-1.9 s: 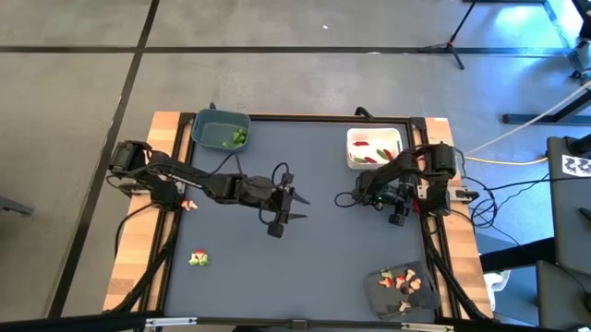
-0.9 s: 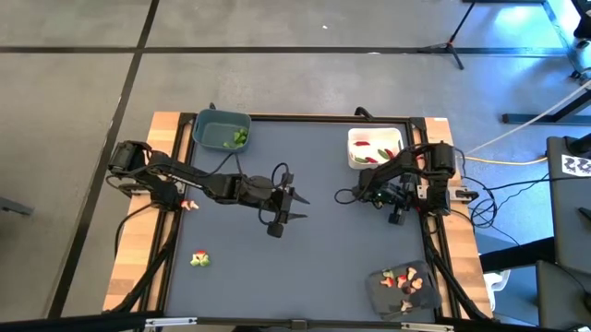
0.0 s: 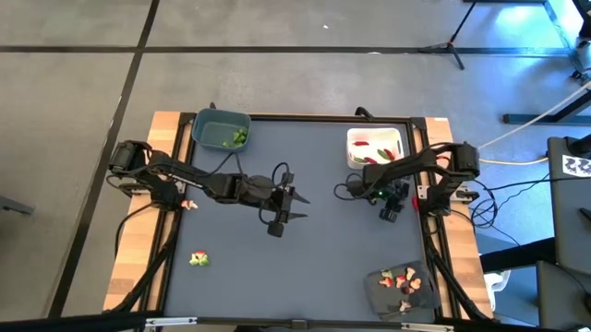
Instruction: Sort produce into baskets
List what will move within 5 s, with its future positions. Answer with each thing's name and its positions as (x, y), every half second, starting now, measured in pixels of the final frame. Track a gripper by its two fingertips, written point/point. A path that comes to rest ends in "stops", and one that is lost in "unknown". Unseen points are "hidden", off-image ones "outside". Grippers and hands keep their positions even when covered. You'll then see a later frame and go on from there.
robot's right gripper: (402, 206)/(406, 198) (414, 211)/(416, 194) (416, 209)/(417, 195) (416, 211)/(418, 203) (414, 206)/(414, 206) (406, 206)/(407, 205) (405, 211)/(409, 197) (417, 212)/(418, 192) (418, 214)/(420, 205) (416, 215)/(417, 215) (405, 202)/(405, 199)

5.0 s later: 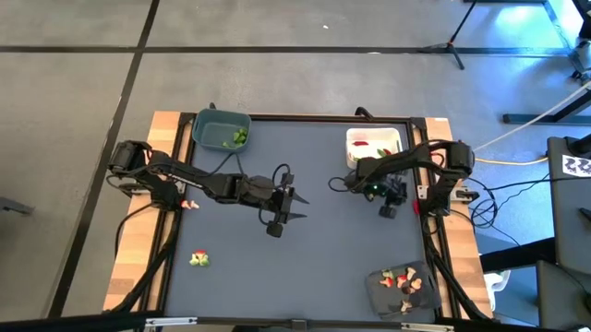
red chili pepper: (416, 207) (415, 207) (415, 207) (416, 207) (416, 208) hidden hidden hidden hidden (371, 157) (371, 156)
robot's left gripper: (309, 205)/(306, 216) (309, 205)/(306, 216) (309, 202)/(307, 213) (309, 202)/(307, 213) (308, 203)/(305, 214) (307, 203)/(305, 214) (307, 203)/(305, 214) (307, 203)/(305, 214) (311, 193)/(309, 204) (312, 176)/(311, 187) (311, 174)/(311, 185)
robot's right gripper: (405, 202)/(405, 199) (418, 211)/(422, 192) (416, 216)/(416, 196) (418, 218)/(419, 198) (423, 211)/(424, 200) (423, 207)/(423, 205) (416, 207)/(416, 205) (400, 201)/(401, 200) (383, 183)/(384, 181) (365, 151)/(367, 150) (368, 144)/(371, 142)

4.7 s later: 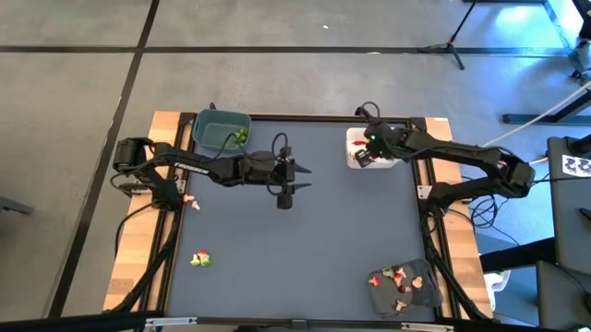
brown-capped mushroom: (196, 205) (196, 205) (196, 205) (196, 205) (196, 205) (196, 205) hidden hidden (279, 203) (297, 195) (298, 193)
robot's left gripper: (312, 173)/(312, 184) (307, 181)/(306, 192) (261, 198)/(261, 208) (222, 197)/(224, 206) (201, 198)/(202, 208) (196, 199)/(195, 209) (198, 204)/(198, 206) (228, 204)/(227, 206) (281, 202)/(280, 205) (302, 195)/(302, 199) (303, 194)/(303, 197)
robot's right gripper: (369, 147)/(370, 146) (366, 147)/(373, 143) (349, 162)/(356, 155) (327, 191)/(332, 181) (321, 197)/(325, 188) (320, 200)/(324, 191) (320, 200)/(325, 191) (319, 199)/(323, 190) (312, 196)/(316, 187) (302, 196)/(304, 185) (298, 197)/(299, 188)

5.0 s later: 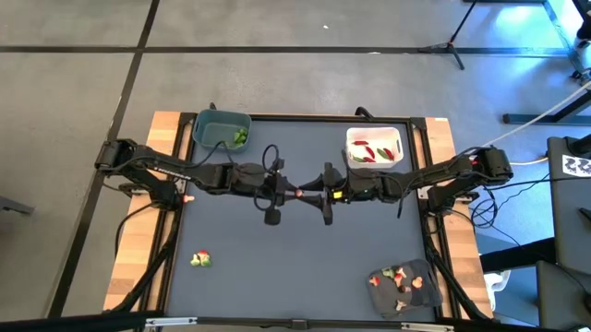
brown-capped mushroom: (298, 193) (298, 192) (297, 191) (303, 194) (311, 198) (342, 244) (376, 282) (396, 289) (404, 290) stops
robot's left gripper: (303, 194)/(303, 197) (303, 193)/(302, 196) (302, 192)/(302, 195) (303, 189)/(303, 197) (287, 189)/(286, 200) (287, 189)/(286, 200) (287, 189)/(286, 200) (287, 189)/(286, 200) (282, 189)/(282, 199) (235, 193)/(237, 202) (198, 195)/(201, 204)
robot's right gripper: (298, 197)/(299, 188) (299, 194)/(299, 189) (299, 193)/(299, 190) (300, 193)/(300, 193) (309, 194)/(309, 194) (340, 240)/(340, 240) (379, 282)/(379, 282) (404, 279)/(406, 278) (373, 277)/(378, 271) (341, 216)/(345, 208) (336, 182)/(343, 175)

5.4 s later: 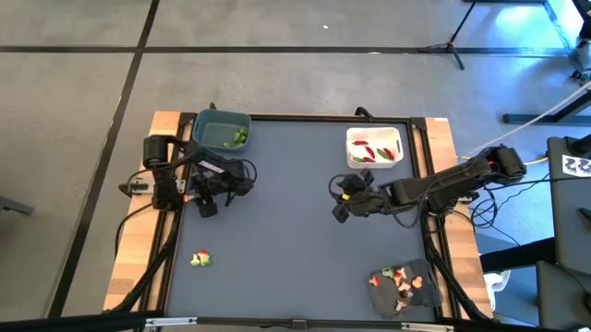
red-capped mushroom: (187, 198) hidden hidden hidden (295, 188) (300, 189) (299, 189) (309, 203) (345, 248) hidden (398, 279)
robot's left gripper: (190, 191)/(192, 200) (191, 197)/(192, 200) (205, 193)/(205, 195) (263, 186)/(263, 187) (297, 186)/(297, 188) (301, 188)/(300, 189) (301, 188)/(301, 189) (295, 187)/(295, 195) (291, 189)/(291, 198) stops
robot's right gripper: (331, 193)/(337, 185) (331, 194)/(337, 186) (330, 197)/(336, 189) (320, 204)/(327, 192) (301, 203)/(306, 190) (297, 194)/(301, 184) (298, 192)/(298, 190) (302, 199)/(303, 197) (343, 246)/(343, 245) (396, 291)/(396, 290) (407, 284)/(412, 278)

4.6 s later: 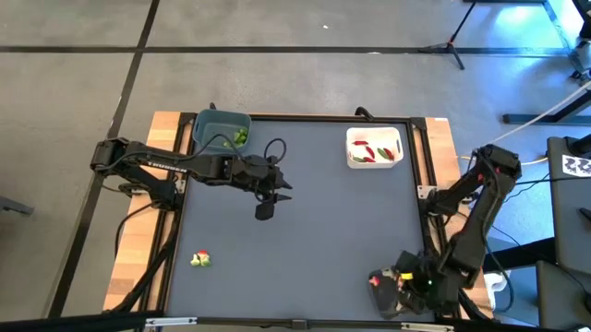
robot's left gripper: (292, 189)/(291, 198) (290, 190)/(290, 199) (259, 214)/(258, 223) (227, 240)/(225, 249) (203, 246)/(203, 252) (202, 254)/(202, 259) (209, 249)/(209, 250) (229, 238)/(229, 240) (209, 238)/(209, 247) (211, 238)/(211, 243) (229, 232)/(229, 233)
robot's right gripper: (402, 289)/(403, 288) (407, 286)/(413, 278) (359, 269)/(362, 257) (340, 232)/(344, 220) (329, 235)/(334, 223) (328, 237)/(332, 225) (328, 234)/(332, 223) (327, 227)/(331, 216) stops

